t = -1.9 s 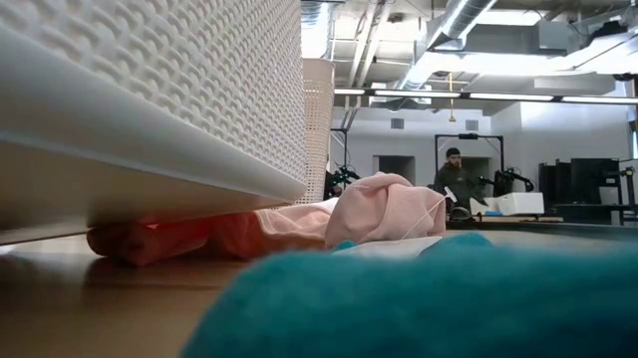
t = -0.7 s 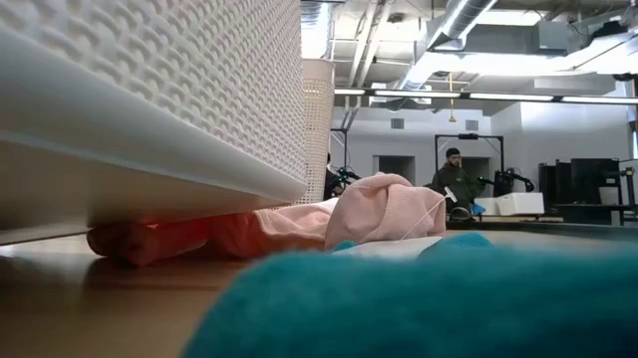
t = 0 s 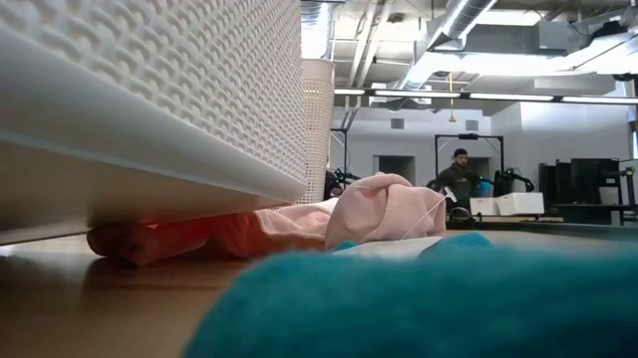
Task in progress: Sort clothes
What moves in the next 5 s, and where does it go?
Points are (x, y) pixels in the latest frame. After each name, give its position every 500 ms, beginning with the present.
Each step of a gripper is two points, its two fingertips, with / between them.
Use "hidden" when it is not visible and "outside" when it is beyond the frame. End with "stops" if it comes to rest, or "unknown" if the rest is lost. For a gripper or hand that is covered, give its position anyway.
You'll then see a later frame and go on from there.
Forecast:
robot's right gripper: outside (621, 36)/(571, 63) outside outside outside outside outside (571, 103)/(571, 103) outside outside outside

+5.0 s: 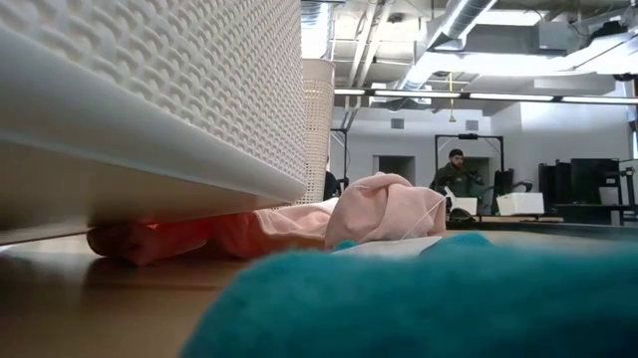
robot's left gripper: outside outside outside outside outside outside outside outside outside outside (10, 8)/outside
robot's right gripper: outside outside outside outside outside outside outside outside outside outside/(439, 18) (479, 22)/(446, 52)

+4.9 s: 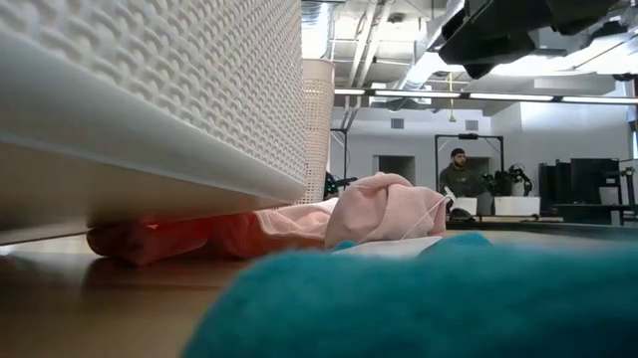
light pink sock: (361, 215) (358, 217) (356, 218) (355, 219) (352, 220) (354, 211) (363, 160) (364, 69) (365, 14) hidden hidden
robot's right gripper: (482, 25)/(448, 53) (462, 139)/(430, 150) (419, 185)/(385, 191) (410, 191)/(392, 193) (400, 192)/(389, 194) (404, 199)/(404, 199) (414, 64)/(414, 64) outside outside outside outside

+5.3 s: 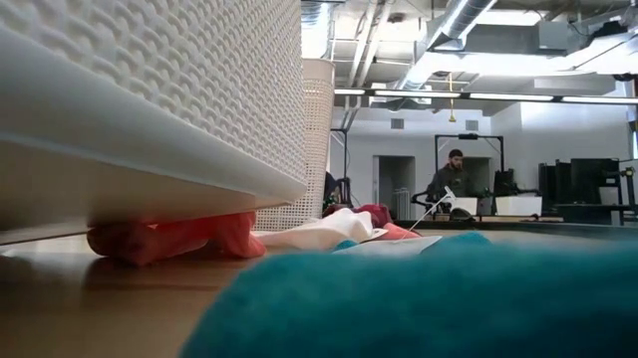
robot's right gripper: outside outside outside outside outside outside outside outside outside outside/(437, 9) (455, 17)/(432, 35)

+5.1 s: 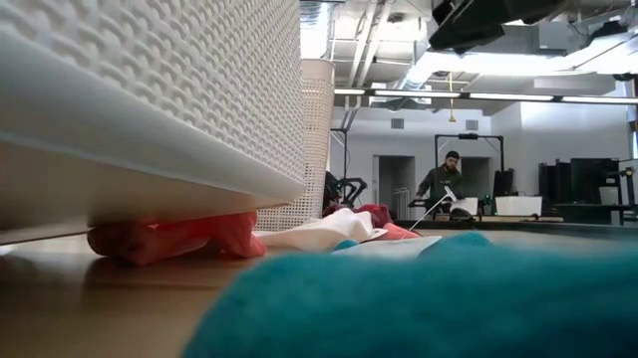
white sock: (325, 232) (325, 232) (325, 232) (325, 232) (325, 232) (325, 232) (325, 232) (325, 232) (319, 233) (320, 215) (348, 164)
robot's right gripper: (457, 26)/(435, 43) (456, 25)/(433, 43) (450, 26)/(428, 44) (435, 72)/(419, 84) (438, 86)/(422, 99) (411, 127)/(392, 139) (351, 159)/(343, 164) (356, 195)/(349, 196) (338, 247)/(335, 244) (352, 254)/(352, 253) (390, 119)/(390, 119)

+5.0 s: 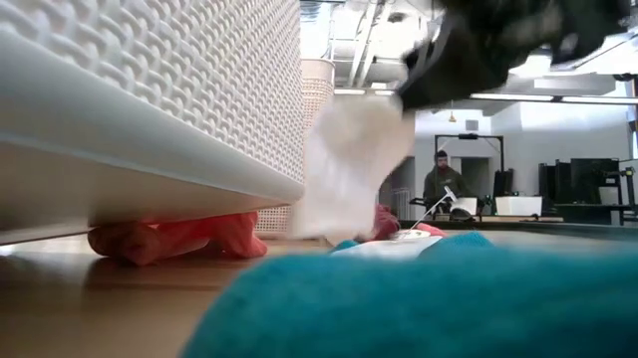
white sock: (348, 164) (365, 45) hidden hidden hidden hidden hidden hidden hidden hidden hidden
robot's right gripper: (390, 119)/(390, 119) outside outside outside outside outside outside outside outside outside outside

